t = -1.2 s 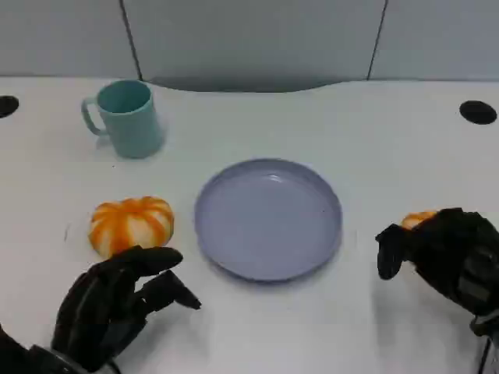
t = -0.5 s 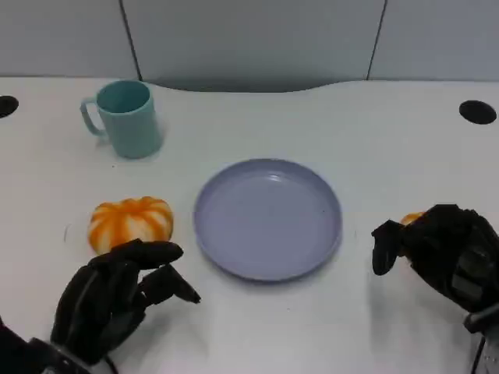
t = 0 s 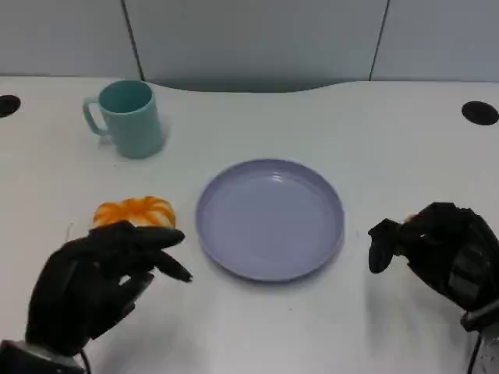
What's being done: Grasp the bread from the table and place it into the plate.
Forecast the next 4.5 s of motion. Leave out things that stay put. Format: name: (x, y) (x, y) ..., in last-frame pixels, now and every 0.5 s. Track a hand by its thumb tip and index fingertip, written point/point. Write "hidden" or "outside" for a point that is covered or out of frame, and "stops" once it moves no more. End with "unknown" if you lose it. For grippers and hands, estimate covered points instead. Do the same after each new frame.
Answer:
round striped bread: (131, 228) (131, 228) (133, 228) (146, 214) (171, 159) (208, 185) (245, 212) (260, 222) stops
left robot hand: (189, 279)/(182, 236) (172, 262)/(160, 202) (161, 245)/(146, 181) (175, 223)/(163, 188) (190, 172)/(191, 126) (222, 174)/(217, 110) (254, 175)/(244, 93) (250, 188)/(235, 103) (223, 208)/(203, 132) (196, 228)/(172, 160)
right robot hand: (375, 270)/(403, 245) (378, 264)/(405, 240) (379, 260)/(407, 237) (377, 262)/(404, 238) (371, 247)/(397, 223) (369, 240)/(395, 215) (367, 233)/(392, 207) (371, 228)/(397, 203) (379, 225)/(405, 201) (388, 222)/(414, 199)

